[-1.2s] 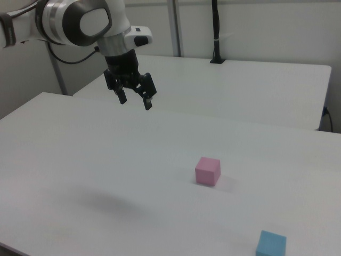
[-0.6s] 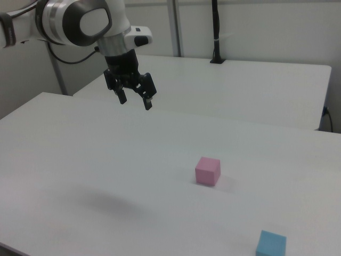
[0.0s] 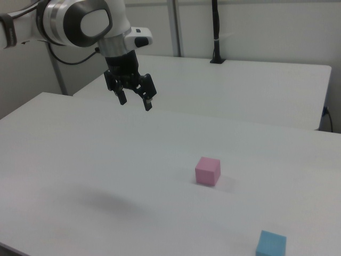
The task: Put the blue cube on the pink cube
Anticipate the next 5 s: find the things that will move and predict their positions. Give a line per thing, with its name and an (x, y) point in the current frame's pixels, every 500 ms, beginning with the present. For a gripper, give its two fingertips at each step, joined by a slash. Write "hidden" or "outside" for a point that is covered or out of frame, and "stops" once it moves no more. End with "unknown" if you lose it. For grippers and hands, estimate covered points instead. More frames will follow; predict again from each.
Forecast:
blue cube: (271, 248) (271, 248) (271, 248) (271, 248) (271, 248) (271, 248) (271, 248) (271, 248) (271, 248) (271, 248) (253, 221)
gripper: (149, 109)/(127, 104) (149, 109)/(126, 104) (148, 108)/(125, 103) (150, 114)/(124, 111) (184, 136)/(152, 135) (230, 190)/(195, 187) (264, 224)/(229, 221) (284, 247)/(248, 239) (281, 249)/(247, 238) (286, 246)/(252, 235) (290, 255)/(262, 246)

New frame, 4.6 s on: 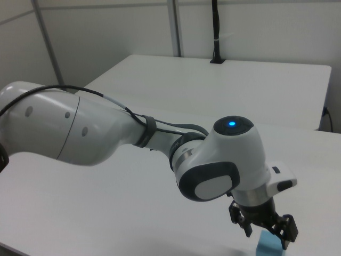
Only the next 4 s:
blue cube: (271, 248) (251, 217) (231, 187) (212, 157) (207, 153) stops
gripper: (287, 246)/(252, 235) (288, 255)/(264, 247) (255, 208)/(236, 201) (223, 159)/(208, 154) (217, 156)/(203, 151) (220, 154)/(200, 150) (222, 152)/(198, 147) (207, 127)/(185, 120) (165, 102)/(146, 92)

